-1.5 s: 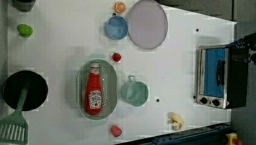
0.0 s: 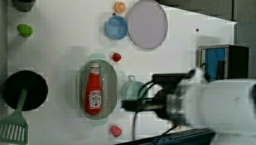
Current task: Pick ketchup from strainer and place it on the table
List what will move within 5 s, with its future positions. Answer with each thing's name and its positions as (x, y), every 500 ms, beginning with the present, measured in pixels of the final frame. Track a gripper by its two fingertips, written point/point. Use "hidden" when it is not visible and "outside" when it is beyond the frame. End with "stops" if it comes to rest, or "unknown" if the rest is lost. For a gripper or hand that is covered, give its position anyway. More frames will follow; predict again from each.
red ketchup bottle: (94, 91) (94, 91) (94, 91) (94, 91) (95, 89) (103, 84) (116, 76) (151, 49) (193, 37) (207, 53) (190, 65)
black robot gripper: (122, 105)/(140, 105) (94, 106)/(113, 107) (88, 103)/(105, 104) (85, 101)/(102, 102) (87, 99)/(103, 99) (94, 94)/(111, 95) (105, 88)/(123, 89) (139, 61)/(158, 64) (182, 44)/(198, 50) (198, 57)/(212, 62) (182, 70)/(195, 73)

